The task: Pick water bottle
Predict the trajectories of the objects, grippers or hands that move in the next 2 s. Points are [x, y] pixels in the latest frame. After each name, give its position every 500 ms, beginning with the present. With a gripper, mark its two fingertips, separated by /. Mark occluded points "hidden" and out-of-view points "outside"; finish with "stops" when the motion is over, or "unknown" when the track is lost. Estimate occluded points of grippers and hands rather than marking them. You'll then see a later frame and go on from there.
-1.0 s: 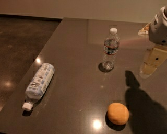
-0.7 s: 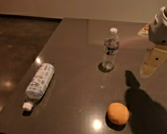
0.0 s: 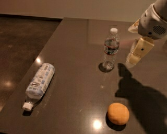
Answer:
clear water bottle with red-striped label: [111, 50] [111, 50] [111, 48] [111, 46] [112, 43]
robot gripper: [129, 65]/[129, 30] [117, 59]/[121, 29] [111, 54]/[117, 27] [107, 49]/[114, 26] [104, 44]/[111, 24]

